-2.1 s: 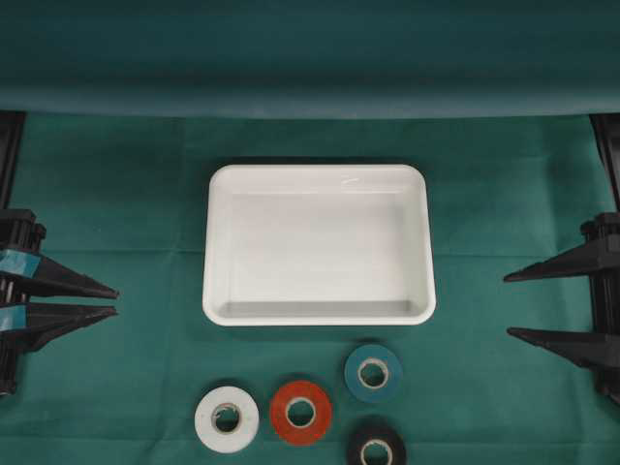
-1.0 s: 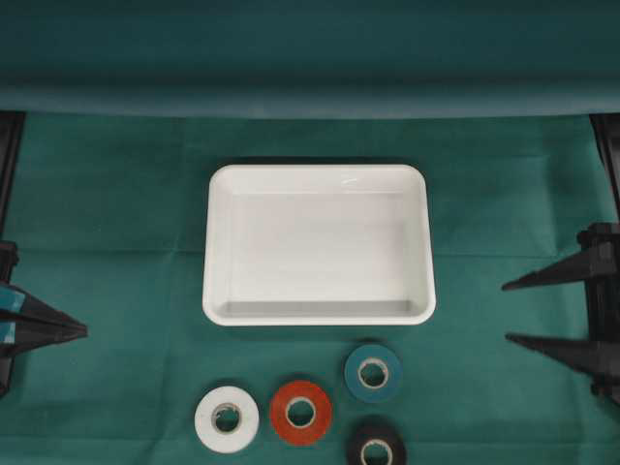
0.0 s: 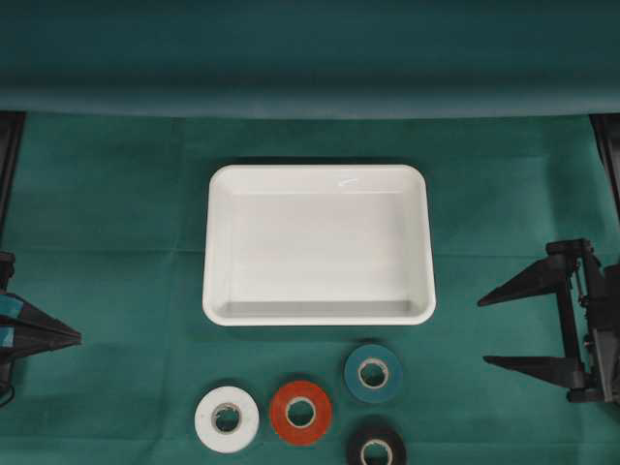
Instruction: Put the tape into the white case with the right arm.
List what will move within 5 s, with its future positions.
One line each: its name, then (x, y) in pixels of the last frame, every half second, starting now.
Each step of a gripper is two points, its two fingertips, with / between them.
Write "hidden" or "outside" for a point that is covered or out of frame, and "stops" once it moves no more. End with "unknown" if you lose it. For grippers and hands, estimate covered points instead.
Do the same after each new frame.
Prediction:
right gripper: (478, 304)/(483, 358) (479, 316)/(487, 371) (479, 343)/(493, 399) (472, 365)/(489, 421) (438, 385)/(458, 441) (380, 417)/(403, 463) outside outside outside outside outside

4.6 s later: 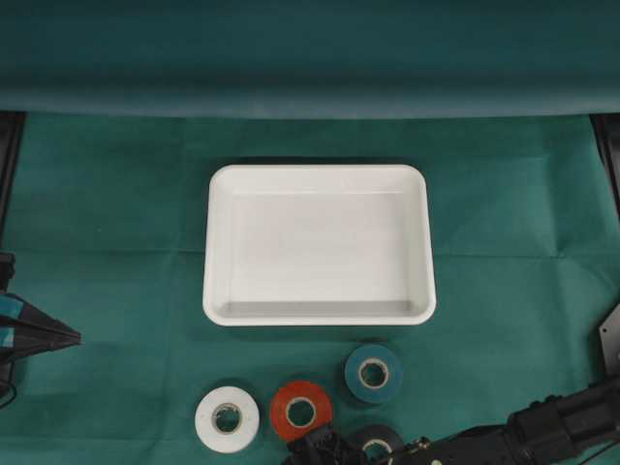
dark blue tape roll: hidden hidden hidden hidden hidden (281, 365) (297, 241) (327, 207) (352, 213) (368, 218) (369, 220)
right gripper: outside outside outside outside outside (283, 341)/(287, 359) (302, 218)/(300, 236) (333, 182)/(329, 201) (359, 188)/(355, 207) (374, 191)/(371, 213) (372, 188)/(369, 220)

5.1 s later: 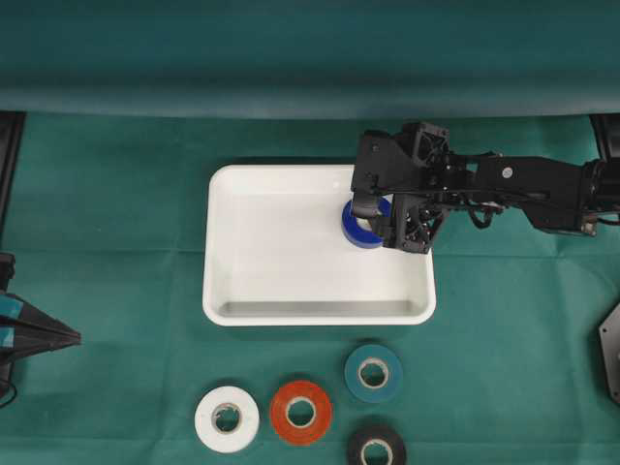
right gripper: (372, 188)/(369, 222) (412, 173)/(402, 226) (473, 200)/(462, 250) (496, 225)/(486, 275) (488, 303)/(495, 357) (494, 323)/(506, 375) (467, 339)/(482, 392) (433, 360)/(451, 412) (368, 398)/(389, 450) (355, 404)/(378, 454) (348, 407)/(371, 456)

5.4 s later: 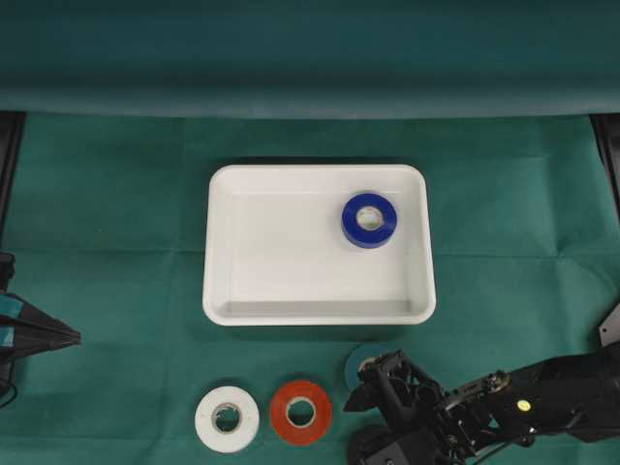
black tape roll: (376, 452) (376, 452) (374, 451) (368, 448) (349, 452) (320, 423) (313, 335) (314, 274) (313, 275) (309, 279) (309, 279)
right gripper: (343, 410)/(366, 457) (360, 424)/(369, 446) (358, 422)/(367, 444) (353, 420)/(362, 441) (335, 424)/(344, 445) (310, 397)/(318, 416) (310, 309)/(314, 328) (312, 249)/(314, 267) (311, 246)/(313, 270) (321, 243)/(323, 281) (360, 239)/(362, 293)

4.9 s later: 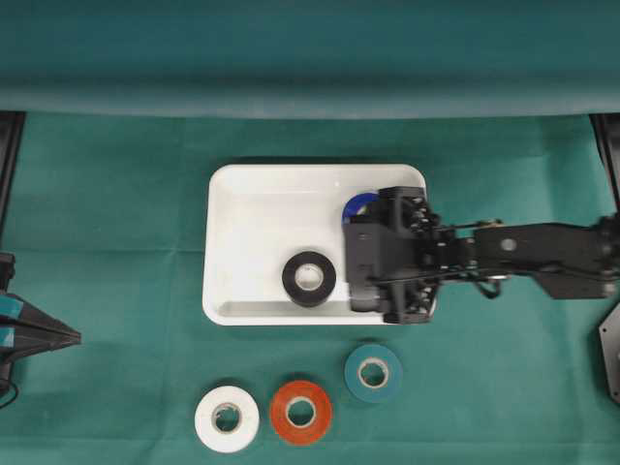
right gripper: (347, 237)/(349, 293) (424, 246)/(426, 297) (469, 256)/(469, 307) (502, 262)/(499, 314) (502, 293)/(507, 346) (499, 330)/(511, 383) (488, 335)/(502, 388) (432, 349)/(447, 403) (351, 376)/(369, 424) (272, 412)/(292, 445) (197, 445)/(220, 463)

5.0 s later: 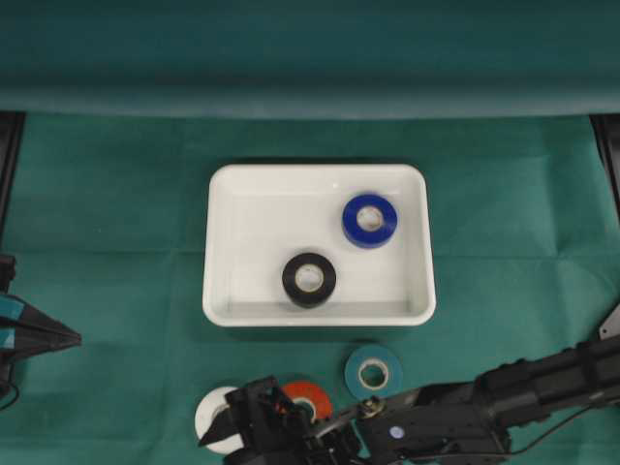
yellow tape roll: hidden hidden hidden hidden hidden hidden (189, 440) (196, 366) (204, 297) (218, 257) (228, 231)
right gripper: (199, 445)/(221, 463) (185, 450)/(206, 463) (179, 455)/(200, 463) (178, 458)/(196, 463) (180, 462)/(191, 463) (177, 459)/(188, 463) (178, 426)/(186, 439) (192, 346)/(196, 363) (207, 272)/(206, 291) (223, 232)/(221, 251) (234, 205)/(231, 224)

